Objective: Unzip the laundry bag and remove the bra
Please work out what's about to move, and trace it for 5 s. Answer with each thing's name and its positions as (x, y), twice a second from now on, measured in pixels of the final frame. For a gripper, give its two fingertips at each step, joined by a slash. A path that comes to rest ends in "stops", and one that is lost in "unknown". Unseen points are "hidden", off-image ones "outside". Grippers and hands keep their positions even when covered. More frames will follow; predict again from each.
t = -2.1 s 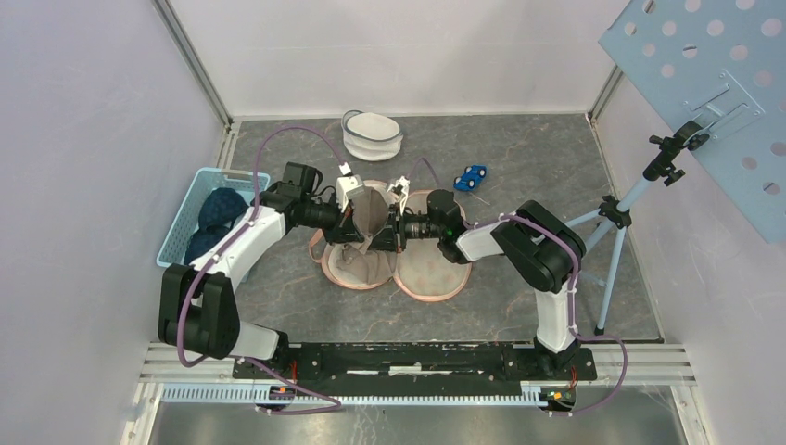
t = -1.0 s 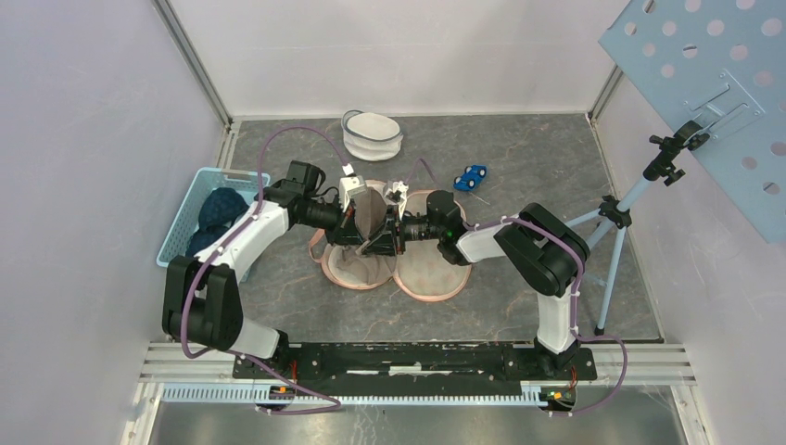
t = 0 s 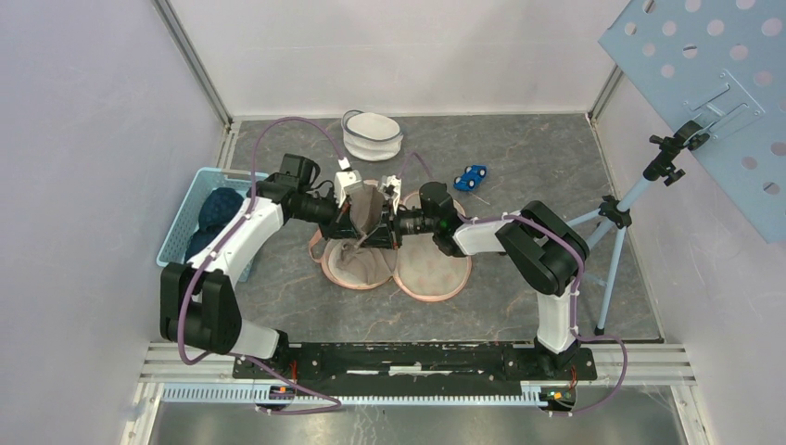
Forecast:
taupe bra: (364, 229) (365, 228) (366, 231) (365, 238) (367, 239) (364, 231) (359, 222) (353, 229) (351, 254) (344, 251) (335, 243)
robot's left gripper: (361, 236)/(361, 236) (362, 233)/(362, 233) (356, 234)/(356, 234) (351, 246)/(351, 246) (348, 251)/(348, 251) (347, 244)/(347, 247) (320, 178)/(336, 212) (308, 169)/(325, 205) (319, 220)/(324, 237) (323, 242)/(324, 243) (315, 228)/(315, 228)
robot's right gripper: (361, 242)/(361, 241) (366, 239)/(366, 239) (370, 243)/(370, 243) (370, 223)/(374, 210) (363, 214)/(371, 194) (363, 208)/(363, 208) (353, 186)/(353, 186) (342, 207)/(342, 207) (332, 237)/(332, 237) (330, 251)/(330, 251) (358, 222)/(358, 191)

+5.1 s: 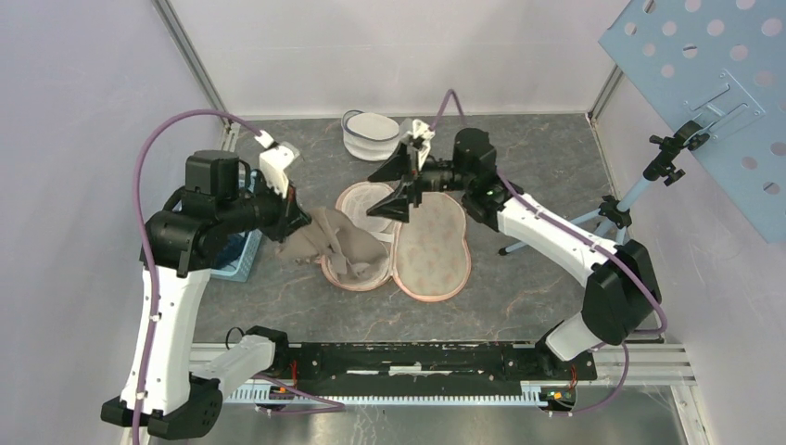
taupe bra: (334, 242) (291, 200) (244, 165) (215, 160) (220, 173) (231, 179) (224, 195) (219, 207) (220, 213) (220, 224) (220, 224)
robot's left gripper: (311, 217)/(311, 217) (268, 143)/(268, 143) (210, 105)/(210, 105) (175, 118)/(175, 118) (194, 129)/(194, 129) (198, 149)/(198, 149) (186, 182)/(186, 182) (175, 210)/(175, 210) (179, 221)/(180, 216) (175, 243)/(181, 227) (187, 251)/(193, 243)
robot's right gripper: (367, 211)/(368, 180) (395, 195)/(401, 161) (400, 202)/(408, 168) (400, 202)/(408, 169) (401, 206)/(409, 173) stops

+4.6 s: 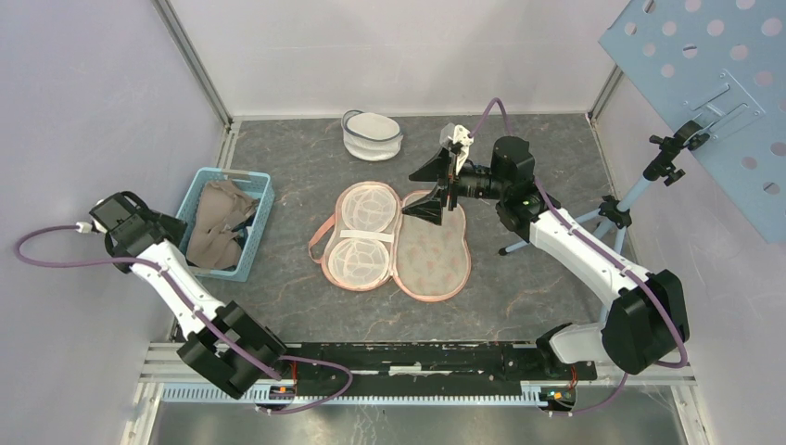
peach patterned laundry bag: (395, 241) (395, 241) (395, 241) (395, 241) (395, 241) (395, 241) (399, 237) (405, 228) (388, 229) (376, 232) (375, 234)
robot's left gripper: (174, 244)/(181, 228) (193, 256)/(198, 249) (193, 255)/(199, 247) (191, 233)/(204, 223) (249, 211)/(266, 208) (253, 215)/(270, 212) (252, 215)/(269, 212) (252, 215)/(269, 212) (253, 216)/(270, 214) (254, 219)/(271, 216) (254, 223)/(273, 220)
robot's right gripper: (403, 208)/(410, 177) (404, 210)/(411, 180) (414, 210)/(424, 185) (437, 218)/(456, 200) (458, 240)/(480, 226) (461, 247)/(472, 240) (463, 241)/(463, 241) (459, 205)/(459, 205) (420, 207)/(420, 207) (374, 214)/(374, 214) (351, 227)/(353, 226)

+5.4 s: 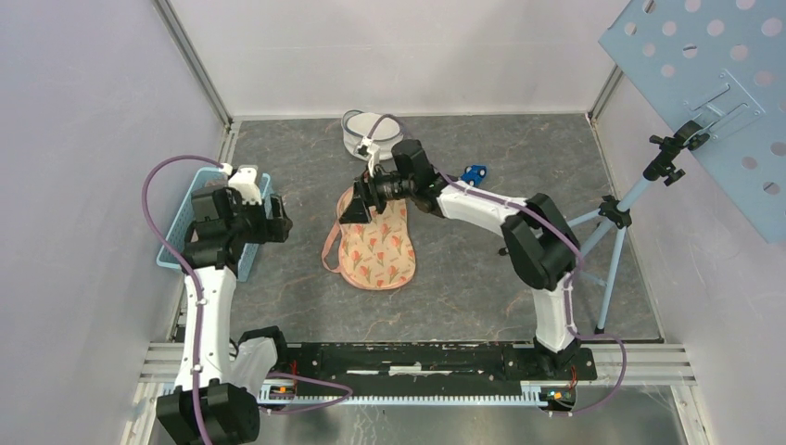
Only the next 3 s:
peach patterned laundry bag: (375, 235) (375, 235) (375, 235) (372, 226) (369, 213) stops
robot's left gripper: (260, 221)/(290, 222) (305, 213)/(324, 236) (354, 224)/(363, 252) (358, 234)/(364, 259) (354, 208)/(358, 233) (339, 174)/(346, 205) (296, 168)/(321, 188)
robot's right gripper: (341, 219)/(351, 206) (409, 208)/(422, 187) (434, 229)/(450, 207) (444, 228)/(462, 207) (446, 226)/(464, 206) (447, 211)/(465, 188) (467, 194)/(489, 170)

